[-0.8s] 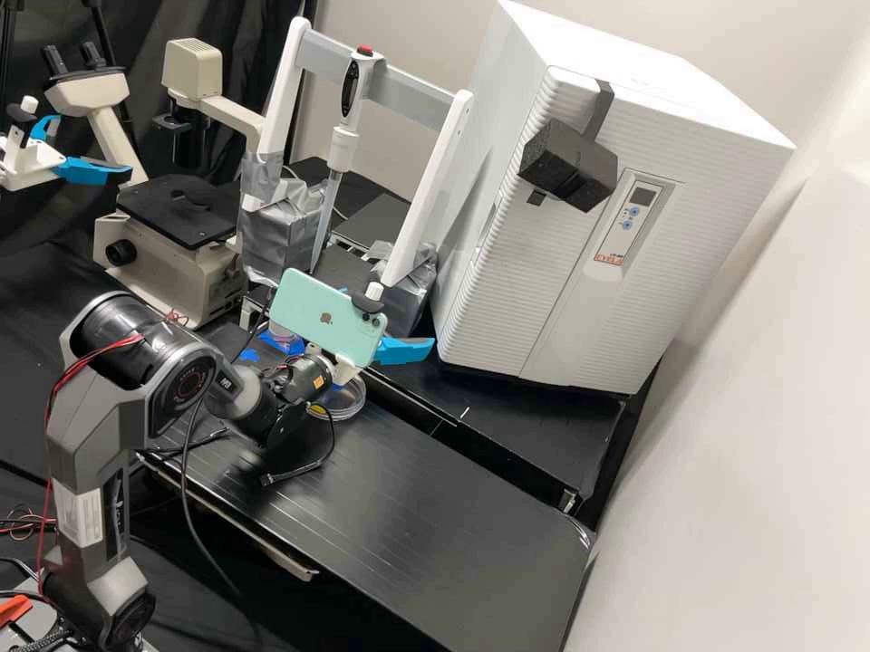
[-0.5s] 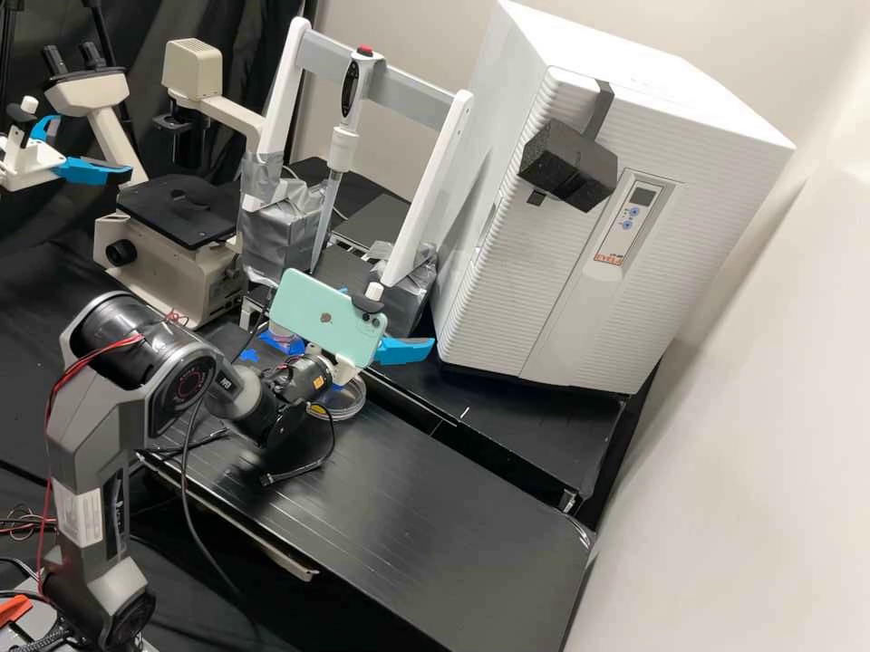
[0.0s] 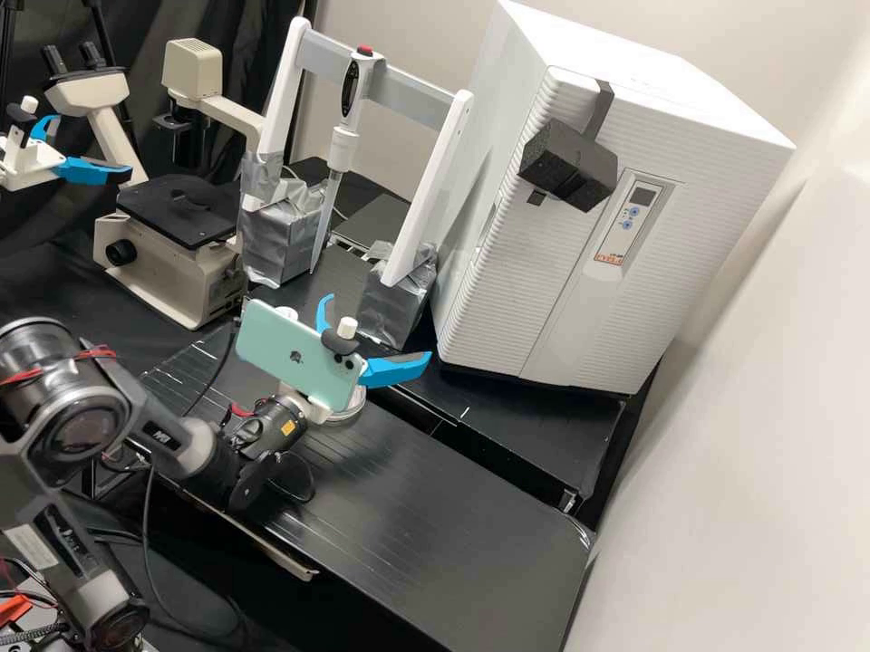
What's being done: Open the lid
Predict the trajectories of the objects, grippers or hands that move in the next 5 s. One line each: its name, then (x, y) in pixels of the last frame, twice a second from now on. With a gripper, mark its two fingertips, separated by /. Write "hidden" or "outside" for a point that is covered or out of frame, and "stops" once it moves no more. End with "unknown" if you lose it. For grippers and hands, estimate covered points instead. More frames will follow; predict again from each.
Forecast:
clear petri dish lid with blue tape: (336, 388) (336, 388) (336, 388) (336, 388) (336, 388) (336, 388) (341, 379) (354, 383) (387, 413) (407, 430) (413, 437)
robot's right gripper: (438, 361)/(371, 316) (397, 392)/(327, 349) (396, 402)/(328, 358) (389, 397)/(335, 363) (387, 401)/(339, 371) (388, 401)/(341, 371) (392, 399)/(344, 368) (395, 392)/(346, 361) (445, 445)/(403, 399) (456, 466)/(416, 417) (462, 471)/(423, 422)

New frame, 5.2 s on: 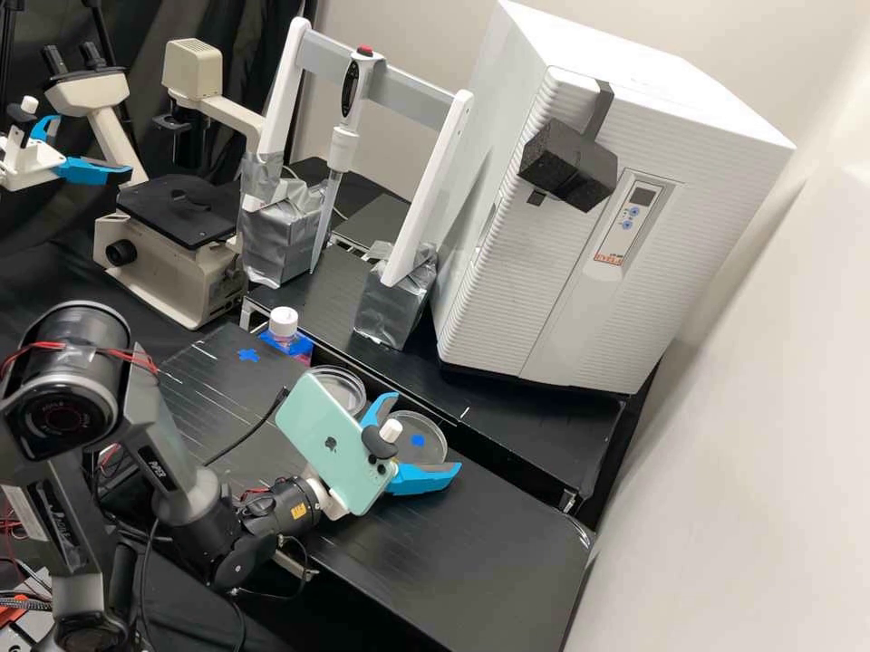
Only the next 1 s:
robot's right gripper: (465, 475)/(426, 425) (466, 478)/(410, 412) (471, 470)/(413, 403)

